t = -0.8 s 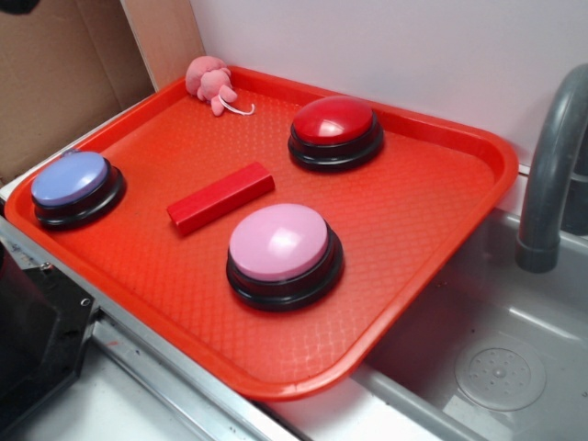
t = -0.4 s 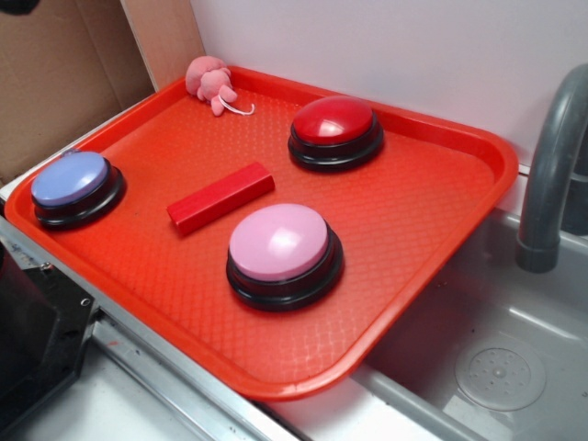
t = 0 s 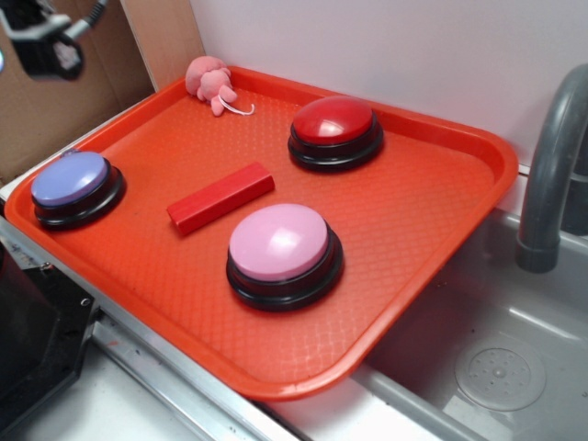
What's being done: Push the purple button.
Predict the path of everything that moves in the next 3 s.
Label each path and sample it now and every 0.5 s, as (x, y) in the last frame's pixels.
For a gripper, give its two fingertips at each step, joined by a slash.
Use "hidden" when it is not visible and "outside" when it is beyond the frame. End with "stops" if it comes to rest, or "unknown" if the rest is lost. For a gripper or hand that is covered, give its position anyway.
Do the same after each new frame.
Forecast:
robot's right gripper: (7, 80)/(70, 83) (40, 120)/(99, 135) (44, 140)/(72, 167) (63, 161)/(90, 191) (64, 162)/(90, 191) (31, 103)/(59, 130) (20, 78)/(55, 102)

